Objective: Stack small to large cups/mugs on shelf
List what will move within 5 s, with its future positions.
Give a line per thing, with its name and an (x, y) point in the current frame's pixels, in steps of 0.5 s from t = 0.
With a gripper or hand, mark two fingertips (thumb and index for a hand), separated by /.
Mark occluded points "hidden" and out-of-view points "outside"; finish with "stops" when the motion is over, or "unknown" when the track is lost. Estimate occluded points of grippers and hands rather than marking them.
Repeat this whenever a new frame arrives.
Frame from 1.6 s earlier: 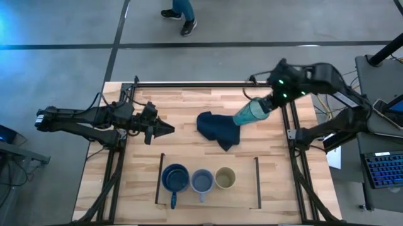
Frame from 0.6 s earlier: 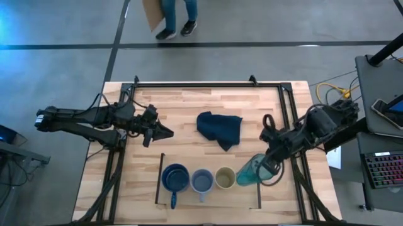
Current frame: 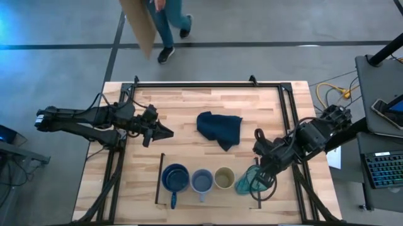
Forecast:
large green board: (139, 23) (126, 34) (113, 46) (101, 54) (87, 50) (71, 48) (58, 49) (52, 62) (49, 75) (48, 88) (45, 105)
hand on the left: (152, 3)/(157, 12) (131, 13)/(134, 22) (111, 23)/(111, 31) (92, 29)/(90, 37) (78, 19)/(77, 29) (63, 11)/(61, 24) (47, 13)/(45, 24) (40, 33)/(41, 43) (34, 48)/(35, 58) (28, 63)/(30, 73) (20, 82)/(22, 92)
hand on the right: outside outside outside outside outside outside outside (63, 17)/(62, 29) (57, 25)/(57, 37) (50, 35)/(50, 46) (43, 51)/(44, 62)
robot's left gripper: (174, 133)/(174, 134) (174, 133)/(174, 134) (174, 133)/(174, 135) (176, 135)/(177, 136) (176, 134)/(176, 136) (176, 135)/(176, 136) (176, 135)/(176, 136) (176, 134)/(175, 136) (149, 134)/(146, 136) (129, 143)/(125, 145) (125, 139)/(122, 141)
robot's right gripper: (261, 170)/(261, 170) (260, 169)/(260, 169) (259, 169)/(260, 168) (256, 172)/(257, 170) (254, 174)/(256, 172) (254, 172)/(255, 171) (252, 167)/(253, 165) (254, 141)/(255, 139) (261, 133)/(261, 131) (265, 125)/(265, 123) (260, 133)/(259, 131)

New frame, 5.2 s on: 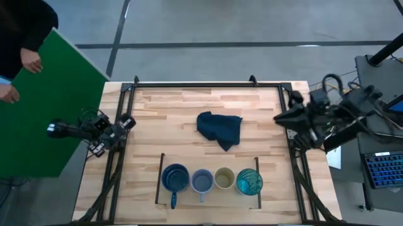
large green board: (43, 113) (39, 143) (38, 170) (41, 205) hidden hidden hidden hidden hidden hidden hidden
hand on the left: (16, 91)/(18, 100) (5, 136)/(4, 146) outside outside outside outside outside outside outside outside outside
hand on the right: (40, 59)/(42, 70) (30, 99)/(30, 110) outside outside outside outside outside outside outside outside outside
robot's left gripper: (124, 139)/(121, 141) (140, 144)/(137, 146) (154, 144)/(152, 145) (158, 146)/(157, 148) (159, 148)/(158, 150) stops
robot's right gripper: (274, 122)/(273, 120) (289, 117)/(288, 115) (296, 115)/(295, 113) (287, 112)/(287, 111) (286, 117)/(286, 116) stops

